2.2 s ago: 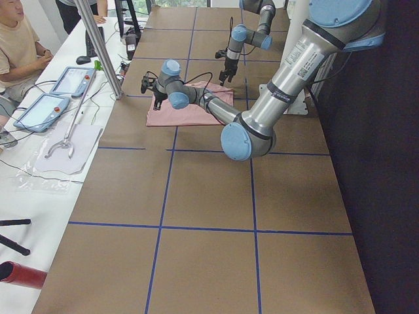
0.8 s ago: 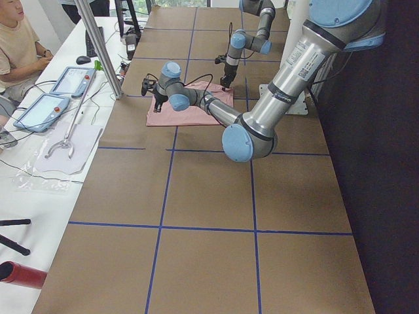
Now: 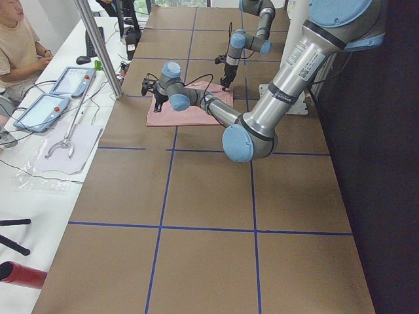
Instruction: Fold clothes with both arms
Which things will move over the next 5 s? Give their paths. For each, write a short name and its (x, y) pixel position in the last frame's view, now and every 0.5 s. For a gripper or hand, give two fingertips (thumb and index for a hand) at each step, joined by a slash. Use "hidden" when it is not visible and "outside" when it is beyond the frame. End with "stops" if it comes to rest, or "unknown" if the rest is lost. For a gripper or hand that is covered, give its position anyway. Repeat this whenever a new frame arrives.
robot's left gripper: (156, 112)/(157, 109) (156, 112)/(157, 109) (157, 110)/(158, 106) (190, 105)/(189, 101) (225, 113)/(222, 108) (235, 119)/(233, 114) (239, 123)/(236, 117) (239, 124)/(236, 119) (238, 120)/(238, 120) (241, 104)/(241, 104) (222, 88)/(222, 88)
robot's right gripper: (224, 91)/(227, 89) (225, 89)/(225, 89) (225, 88)/(225, 88) (226, 85)/(227, 85) (227, 84)/(228, 84) (228, 84)/(228, 84) (228, 84)/(229, 84) (228, 84)/(229, 84) (229, 84)/(229, 84) (239, 77)/(239, 77) (232, 66)/(232, 66)

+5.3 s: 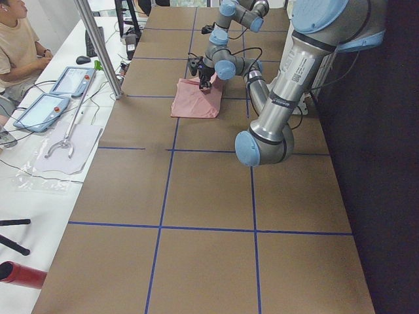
hand on the left: (47, 58)/(51, 60) (47, 58)/(51, 60) (47, 58)/(51, 60) (47, 58)/(51, 60) (47, 59)/(50, 61) (39, 36)/(43, 39) (24, 20)/(22, 18) (11, 8)/(6, 2) (14, 9)/(10, 4) (27, 31)/(26, 30) (40, 54)/(42, 56)
robot's left gripper: (201, 88)/(201, 88) (187, 95)/(187, 95) (180, 100)/(180, 100) (154, 115)/(155, 107) (147, 120)/(151, 106) (132, 151)/(142, 136) (132, 188)/(144, 169) (165, 202)/(173, 180) (176, 213)/(182, 190) (171, 211)/(178, 189) (172, 212)/(179, 190)
robot's right gripper: (211, 65)/(212, 65) (194, 68)/(194, 68) (187, 73)/(187, 73) (163, 75)/(168, 72) (161, 59)/(168, 55) (171, 31)/(175, 27) (187, 12)/(189, 8) (204, 9)/(205, 5) (207, 8)/(207, 4) (204, 5)/(204, 1) (203, 5)/(203, 1)

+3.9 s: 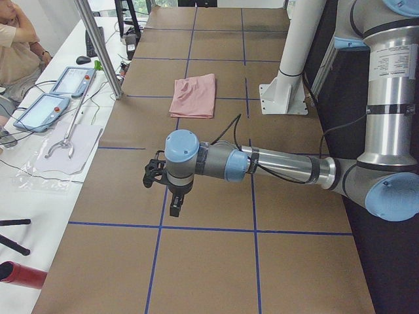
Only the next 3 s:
hand on the left: (13, 7)/(8, 1) (26, 29)/(24, 27) (39, 51)/(40, 53) (44, 59)/(48, 62) (44, 54)/(49, 57) (43, 50)/(50, 52) (42, 49)/(48, 52)
hand on the right: (50, 58)/(48, 64) (48, 57)/(48, 63) (47, 56)/(48, 61) (45, 53)/(48, 58) (44, 49)/(48, 54) (43, 45)/(48, 49) (49, 32)/(55, 36)

